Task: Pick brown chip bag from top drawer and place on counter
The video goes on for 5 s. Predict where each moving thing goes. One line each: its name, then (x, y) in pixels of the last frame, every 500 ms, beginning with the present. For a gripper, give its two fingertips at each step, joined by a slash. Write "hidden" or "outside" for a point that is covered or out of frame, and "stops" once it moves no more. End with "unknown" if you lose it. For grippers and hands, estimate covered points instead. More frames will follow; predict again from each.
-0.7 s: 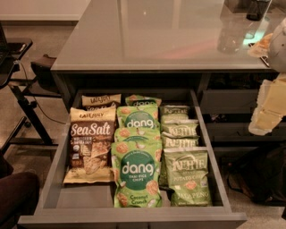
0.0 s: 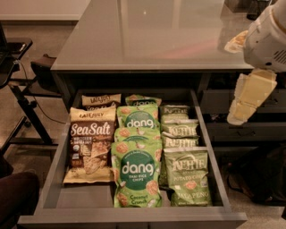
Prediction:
robot gripper: (235, 122)/(227, 48) (201, 111)/(193, 47) (167, 101)/(160, 46) (141, 106)/(134, 53) (125, 116)/(118, 64) (119, 120)/(114, 67) (107, 123)/(104, 73) (93, 126)/(91, 81) (84, 131)/(85, 89) (77, 136)/(82, 98) (73, 139)/(79, 103)

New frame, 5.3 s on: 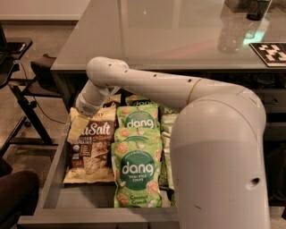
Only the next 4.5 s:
brown Sea Salt chip bag: (91, 145) (91, 145) (92, 146) (92, 147) (90, 151) (90, 150) (89, 148) (86, 133) (77, 112) (78, 105)
robot gripper: (71, 141)/(78, 106) (79, 142)/(85, 109) (82, 143)/(88, 111) (83, 143)/(89, 116) (84, 139)/(88, 125) (85, 137)/(87, 129) (84, 135)/(86, 129) (75, 117)/(77, 112) (58, 95)/(62, 89) (62, 87)/(65, 82)

